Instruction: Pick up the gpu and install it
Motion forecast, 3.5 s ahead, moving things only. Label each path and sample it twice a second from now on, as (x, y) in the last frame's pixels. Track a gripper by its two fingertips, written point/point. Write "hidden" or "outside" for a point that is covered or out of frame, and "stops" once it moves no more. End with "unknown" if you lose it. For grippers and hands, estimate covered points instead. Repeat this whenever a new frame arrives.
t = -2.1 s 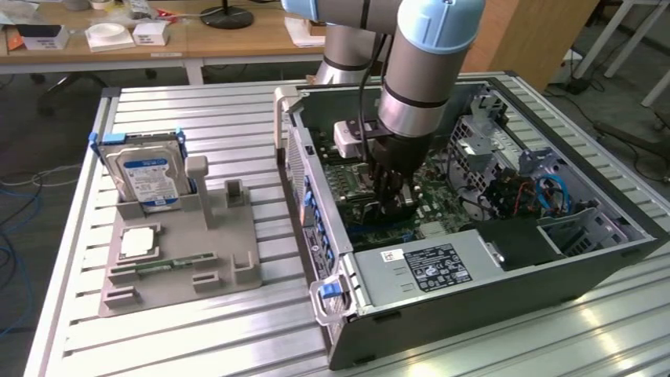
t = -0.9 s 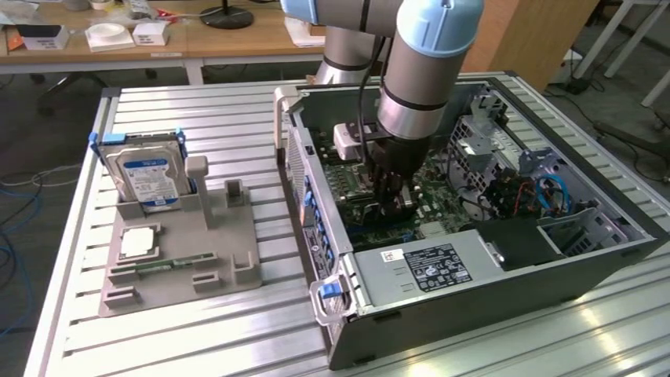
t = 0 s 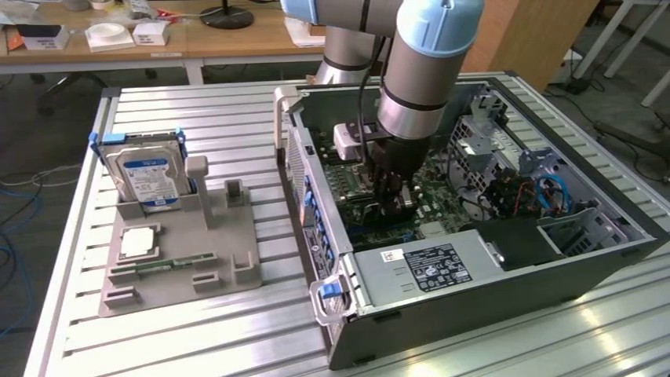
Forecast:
black robot gripper: (387, 212)/(386, 205) (387, 212)/(386, 206) (387, 213)/(386, 206) (387, 214)/(386, 205) (387, 215)/(385, 204) (389, 216)/(384, 198) (389, 213)/(384, 194) (389, 207)/(384, 188)

